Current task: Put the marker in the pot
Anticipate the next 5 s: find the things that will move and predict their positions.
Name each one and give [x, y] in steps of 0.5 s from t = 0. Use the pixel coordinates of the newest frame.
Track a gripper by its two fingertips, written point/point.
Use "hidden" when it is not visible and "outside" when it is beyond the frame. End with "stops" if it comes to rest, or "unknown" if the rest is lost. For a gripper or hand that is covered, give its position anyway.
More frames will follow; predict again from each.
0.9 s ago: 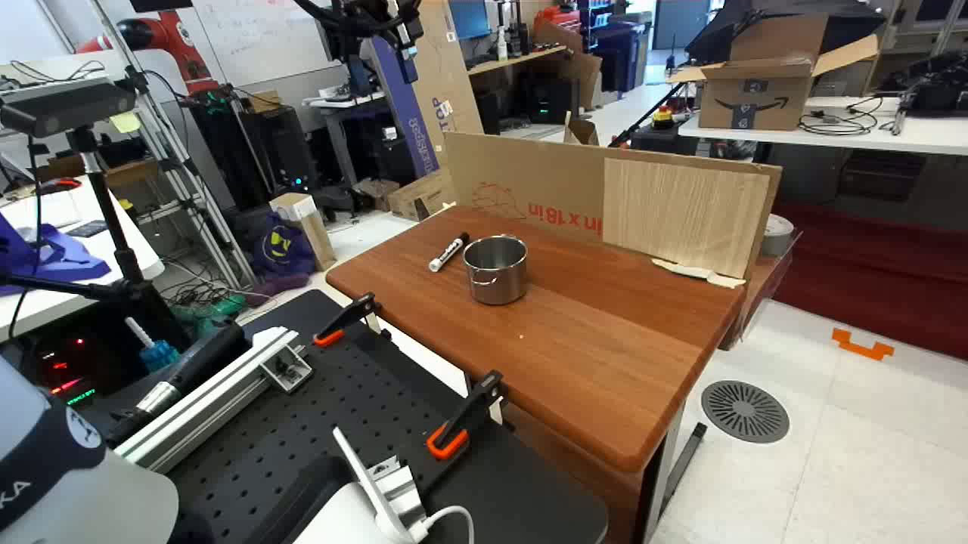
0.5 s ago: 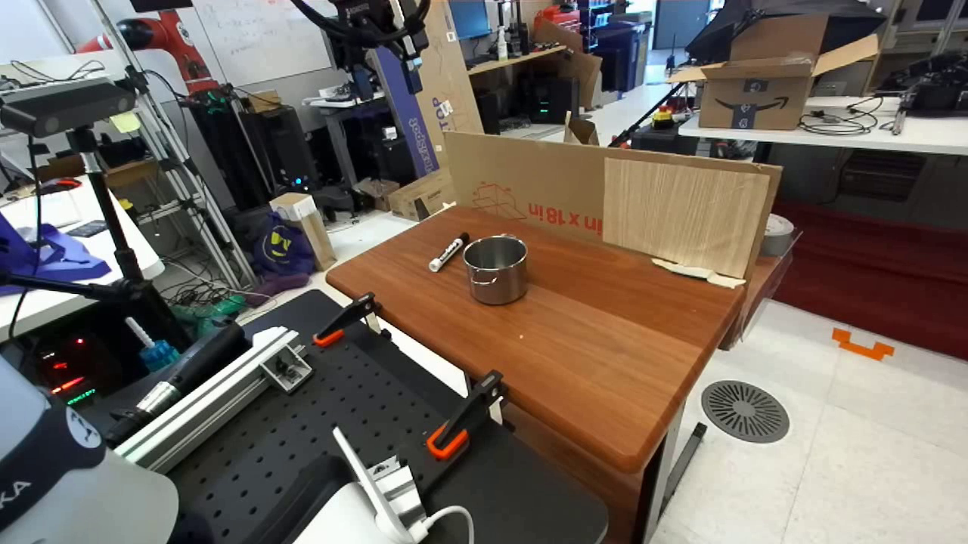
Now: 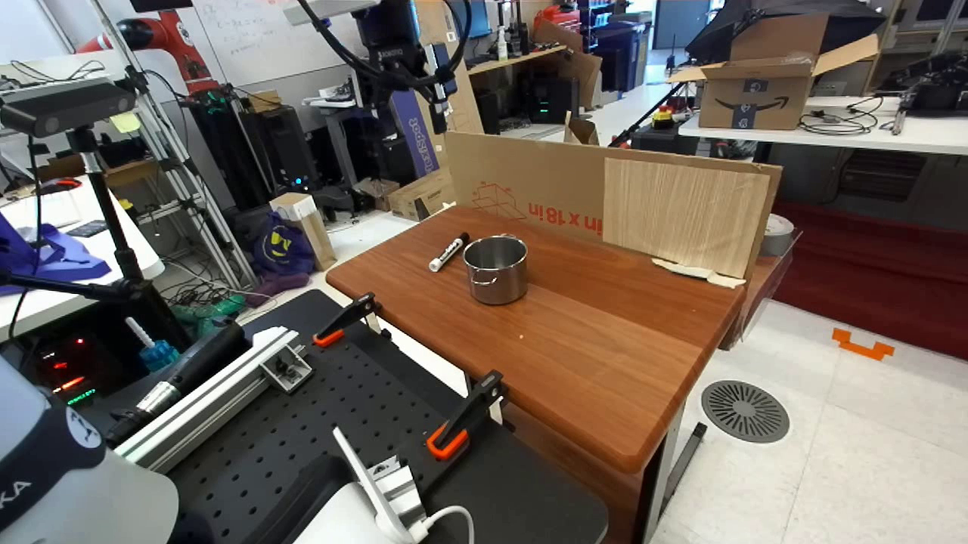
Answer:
white marker with black cap: [449, 252] [449, 252] [449, 252] [449, 252] [449, 252] [450, 252] [456, 250] [465, 235] [470, 218] [467, 215] [469, 204]
gripper: [441, 132]/[394, 135] [471, 168]/[425, 167] [486, 209]/[442, 205] [483, 229]/[442, 223] [478, 241]/[446, 236] [471, 239]/[462, 238] [474, 236]/[466, 235] [483, 222]/[475, 220] [489, 199]/[480, 199] [482, 195]/[473, 194] [486, 177]/[477, 177]

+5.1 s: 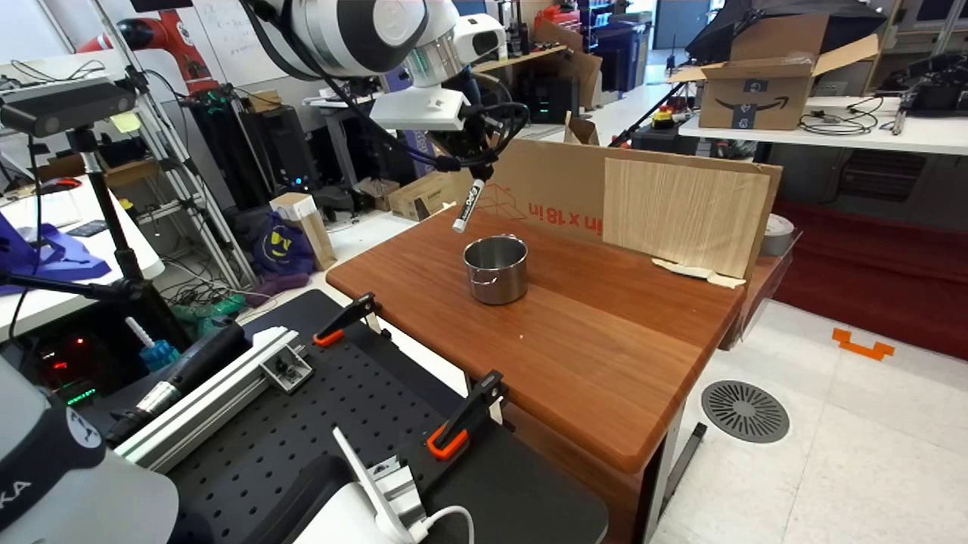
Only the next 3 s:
white marker with black cap: [470, 201] [487, 208] [501, 217] [508, 237] [507, 248] stops
gripper: [489, 175]/[480, 175] [512, 181]/[502, 179] [525, 190]/[515, 189] [529, 212]/[519, 211] [531, 213]/[508, 210] [541, 201]/[494, 197] [537, 199]/[491, 195]

